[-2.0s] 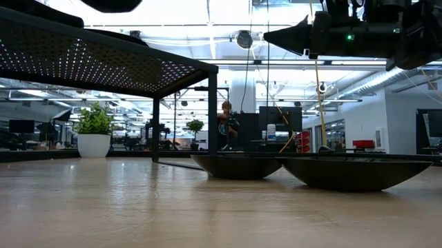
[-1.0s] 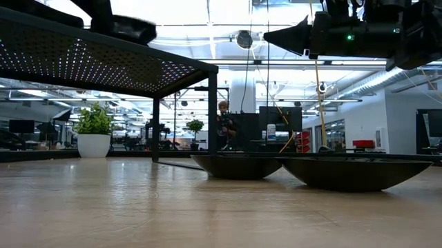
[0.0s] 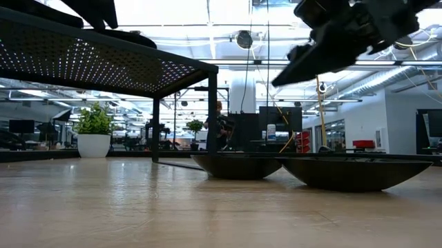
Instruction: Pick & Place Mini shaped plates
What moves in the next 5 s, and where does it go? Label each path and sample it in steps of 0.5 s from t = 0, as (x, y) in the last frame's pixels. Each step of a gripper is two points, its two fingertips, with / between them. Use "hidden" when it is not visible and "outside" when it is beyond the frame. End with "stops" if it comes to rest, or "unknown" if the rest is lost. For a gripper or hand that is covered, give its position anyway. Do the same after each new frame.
small black plate: hidden hidden hidden hidden (412, 86) (341, 12) (260, 30) (230, 34) (232, 29) (232, 24) (225, 19)
robot's left gripper: (99, 37)/(109, 32) (108, 35)/(117, 31) (116, 31)/(124, 28) (116, 31)/(124, 28) (117, 31)/(124, 28) (142, 16)/(150, 11) (200, 8)/(209, 0) (210, 19)/(220, 10) (209, 21)/(218, 14) (209, 23)/(218, 17) (213, 23)/(214, 22)
robot's right gripper: (281, 75)/(271, 82) (392, 89)/(358, 100) outside/(409, 150) outside outside outside (261, 32)/(261, 32) (239, 19)/(239, 19) (244, 21)/(244, 21) (247, 11)/(247, 11) (247, 12)/(247, 12)

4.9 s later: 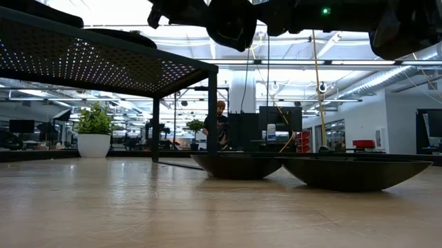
small black plate: (231, 23) (199, 6) (153, 18) (120, 37) stops
small black plate: (354, 172) (354, 172) (354, 172) (354, 172) (354, 172) (354, 172) (354, 172) (341, 144) (310, 74) (278, 24) (234, 25)
robot's left gripper: (212, 24)/(215, 21) (191, 10)/(191, 10) (117, 31)/(117, 30) (119, 32)/(118, 30) (132, 28)/(133, 25) outside outside outside outside outside (197, 32)/(206, 16)
robot's right gripper: (247, 11)/(247, 11) (242, 35)/(251, 33) (239, 43)/(250, 40) (239, 45)/(249, 42) (239, 48)/(249, 46) (268, 70)/(268, 76) (324, 146)/(316, 148) (326, 166)/(322, 166) (334, 142)/(334, 142) (292, 11)/(292, 11) (246, 19)/(246, 19)

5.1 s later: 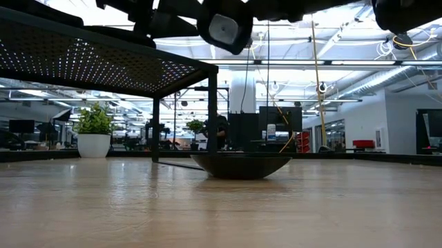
small black plate: (225, 25) (220, 15) (188, 0) (150, 17) (113, 34) (114, 32) stops
small black plate: (241, 166) (241, 166) (241, 166) (241, 166) (241, 166) (241, 166) (241, 166) (240, 143) (238, 105) (236, 68) (233, 38)
robot's left gripper: (198, 30)/(207, 14) (201, 24)/(203, 19) outside (112, 22)/(112, 21) (108, 43)/(108, 40) (108, 16)/(106, 7) (118, 6)/outside outside outside outside outside
robot's right gripper: (242, 13)/(242, 13) (236, 5)/(237, 5) (231, 1)/(244, 7) (230, 1)/(244, 8) (230, 6)/(243, 12) (231, 33)/(244, 38) (230, 79)/(240, 84) (252, 147)/(258, 147) (255, 167)/(258, 166) (245, 110)/(246, 110) (247, 16)/(247, 16)

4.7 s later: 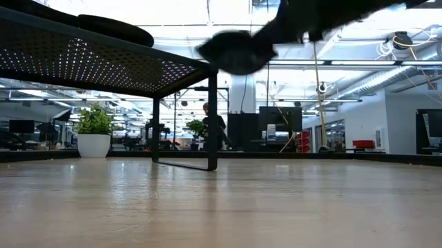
small black plate: (235, 52) (231, 29) (226, 5) (217, 1) (129, 0) (112, 5) (115, 11) (117, 13) (116, 16) (113, 23) (113, 26)
robot's left gripper: outside (191, 5)/outside (198, 13)/outside outside outside (118, 12)/(118, 11) (128, 21)/(123, 14) (121, 8)/outside outside (137, 27)/(134, 17) (100, 0)/outside
robot's right gripper: (247, 51)/(247, 51) (246, 4)/(246, 4) outside outside outside outside outside outside/(250, 1) outside/(249, 4) stops

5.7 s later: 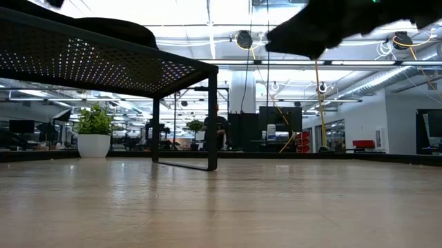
robot's left gripper: outside outside outside (65, 26)/(56, 16) (63, 47)/(54, 39) stops
robot's right gripper: (262, 32)/(262, 43) (335, 51)/(328, 61) (368, 72)/(354, 78) (370, 79)/(358, 84) stops

